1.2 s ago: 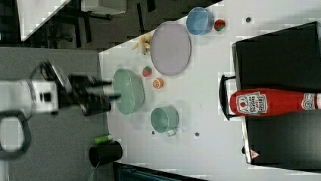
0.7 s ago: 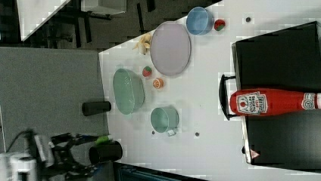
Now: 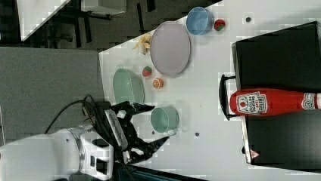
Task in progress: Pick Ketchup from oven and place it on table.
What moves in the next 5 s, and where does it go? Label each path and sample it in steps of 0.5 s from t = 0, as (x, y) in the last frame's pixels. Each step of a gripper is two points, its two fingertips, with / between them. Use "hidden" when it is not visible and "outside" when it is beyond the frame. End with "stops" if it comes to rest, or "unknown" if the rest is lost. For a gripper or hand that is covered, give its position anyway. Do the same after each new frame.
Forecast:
red ketchup bottle: (273, 102) (273, 102) (276, 102) (278, 102) (280, 103) (202, 93) (164, 91) (186, 99) (196, 100) (200, 98) (202, 97)
robot gripper: (155, 107)/(169, 137) (197, 82)/(211, 116) (216, 85)/(226, 116) (236, 88)/(242, 116) (255, 90)/(257, 116) (180, 89)/(186, 110) (145, 90)/(152, 108) (170, 96)/(175, 111) (181, 95)/(186, 111) (185, 90)/(190, 109) (167, 88)/(172, 110)

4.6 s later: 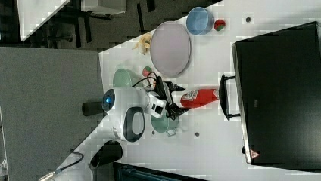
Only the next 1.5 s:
robot gripper: (186, 89)/(191, 108) (159, 88)/(165, 110) (133, 87)/(139, 112) (106, 86)/(113, 113)

